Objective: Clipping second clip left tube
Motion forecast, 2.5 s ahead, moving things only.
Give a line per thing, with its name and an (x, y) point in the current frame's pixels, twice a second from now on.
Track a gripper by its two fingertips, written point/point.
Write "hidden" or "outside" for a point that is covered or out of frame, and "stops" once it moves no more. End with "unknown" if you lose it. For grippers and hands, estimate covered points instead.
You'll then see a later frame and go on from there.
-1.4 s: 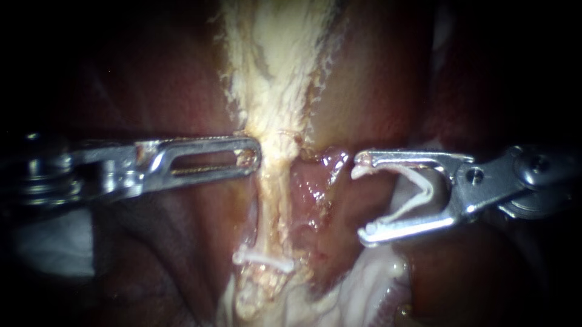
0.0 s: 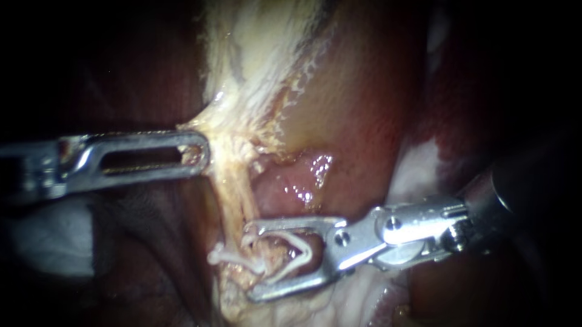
white V-shaped surgical clip: (280, 256) (272, 254) (264, 253) (255, 256) (242, 262) (232, 266)
white closed surgical clip: (237, 260) (232, 260) (231, 264) (233, 268) stops
pale gallbladder with tubes: (253, 96) (252, 103) (253, 109) stops
left gripper: (209, 151)/(206, 156) (213, 164)/(209, 170) (216, 175)/(212, 181) (217, 178)/(213, 184) (216, 175)/(212, 180) (215, 172)/(211, 177)
right gripper: (247, 226)/(250, 296) (240, 224)/(244, 293) (233, 223)/(236, 291) (224, 227)/(224, 292) (211, 239)/(210, 293) (201, 249)/(199, 294)

